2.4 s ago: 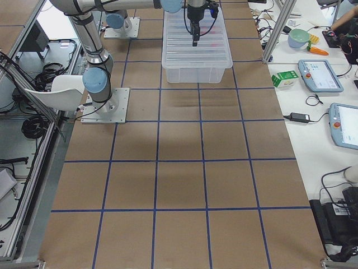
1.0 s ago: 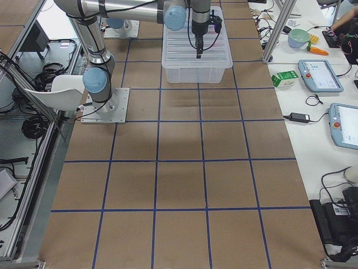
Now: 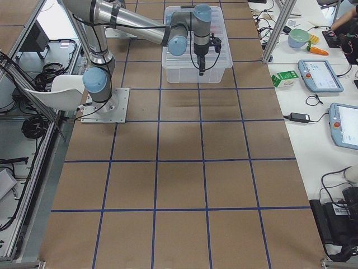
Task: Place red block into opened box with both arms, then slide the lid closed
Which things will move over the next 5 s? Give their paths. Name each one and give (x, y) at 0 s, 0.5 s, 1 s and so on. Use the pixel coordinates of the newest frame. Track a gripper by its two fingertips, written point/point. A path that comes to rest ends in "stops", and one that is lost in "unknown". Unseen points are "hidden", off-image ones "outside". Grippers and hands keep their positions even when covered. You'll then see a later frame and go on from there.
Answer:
clear ribbed plastic lid: (196, 36) (196, 40) (197, 44) (197, 50) (197, 55) (196, 59) (196, 60) stops
robot's left gripper: outside outside outside outside (194, 3)/(194, 9) (195, 10)/(196, 15) (195, 14)/(196, 18) (196, 15)/(196, 17) (201, 3)/(202, 5) outside outside
robot's right gripper: (199, 64)/(201, 75) (200, 67)/(202, 78) (201, 74)/(204, 85) (202, 81)/(204, 93) (201, 88)/(204, 100) (200, 92)/(204, 105) (200, 94)/(204, 107) (199, 94)/(203, 107) (199, 95)/(203, 108) (200, 94)/(203, 107) (197, 78)/(201, 91)

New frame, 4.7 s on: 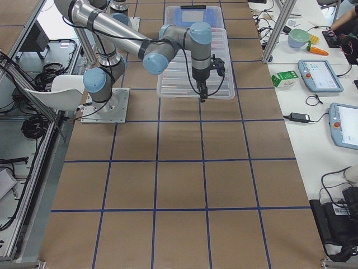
robot's left gripper: outside (200, 5)/(200, 8) (195, 18)/(195, 21) (194, 26)/(194, 28) (194, 31)/(194, 33) (193, 34)/(193, 37) (192, 35)/(192, 38) (193, 32)/(193, 38) (196, 26)/(196, 32) (197, 8)/(197, 15) outside
robot's right gripper: (200, 89)/(203, 102) (193, 68)/(196, 82) (190, 54)/(190, 67) (197, 39)/(197, 51) (198, 37)/(198, 49) (198, 38)/(198, 50) (198, 39)/(198, 50) (198, 39)/(198, 50) (199, 44)/(200, 55) (198, 61)/(201, 74) (191, 87)/(194, 102)

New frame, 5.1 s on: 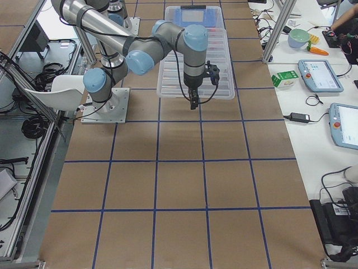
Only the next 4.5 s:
clear ribbed plastic lid: (196, 63) (196, 63) (196, 57) (197, 51) (197, 43) (196, 38) stops
robot's right gripper: (191, 93)/(193, 109) (190, 104)/(192, 119) (194, 96)/(196, 110) (196, 86)/(197, 98) (198, 77)/(199, 89) (199, 72)/(200, 83) (200, 69)/(202, 80) (199, 56)/(201, 68) (191, 44)/(192, 56) (190, 34)/(191, 45)

